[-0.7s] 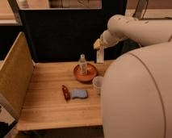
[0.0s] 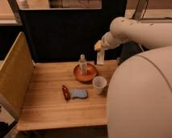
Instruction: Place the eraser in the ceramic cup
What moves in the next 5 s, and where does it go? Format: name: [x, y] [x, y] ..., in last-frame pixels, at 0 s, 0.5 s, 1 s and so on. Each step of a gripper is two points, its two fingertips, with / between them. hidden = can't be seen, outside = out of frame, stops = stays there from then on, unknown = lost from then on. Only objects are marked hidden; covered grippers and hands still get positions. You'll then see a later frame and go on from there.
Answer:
black eraser with white label: [99, 55] [98, 62] [97, 69] [97, 71] [96, 64] [98, 63] [102, 64] [101, 68] [99, 70] stops
robot's right gripper: [100, 49]/[101, 49] [100, 57]/[101, 56] [98, 64]/[99, 64] [98, 67]/[99, 67] [97, 59]/[98, 59] [97, 58]/[98, 58] [102, 58]/[103, 58] [100, 63]/[101, 62] [98, 65]/[99, 65] [99, 67]/[100, 67] [101, 65]/[103, 65]

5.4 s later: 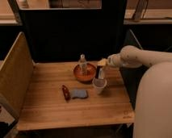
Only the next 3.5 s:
black eraser with white label: [101, 70] [101, 70] [101, 70] [101, 70] [100, 71] [100, 75] stops
robot's right gripper: [101, 65]/[103, 65] [101, 65]/[103, 65] [101, 65]/[102, 65] [98, 64]/[105, 64] [92, 65]/[106, 62] [92, 67]/[106, 64] stops

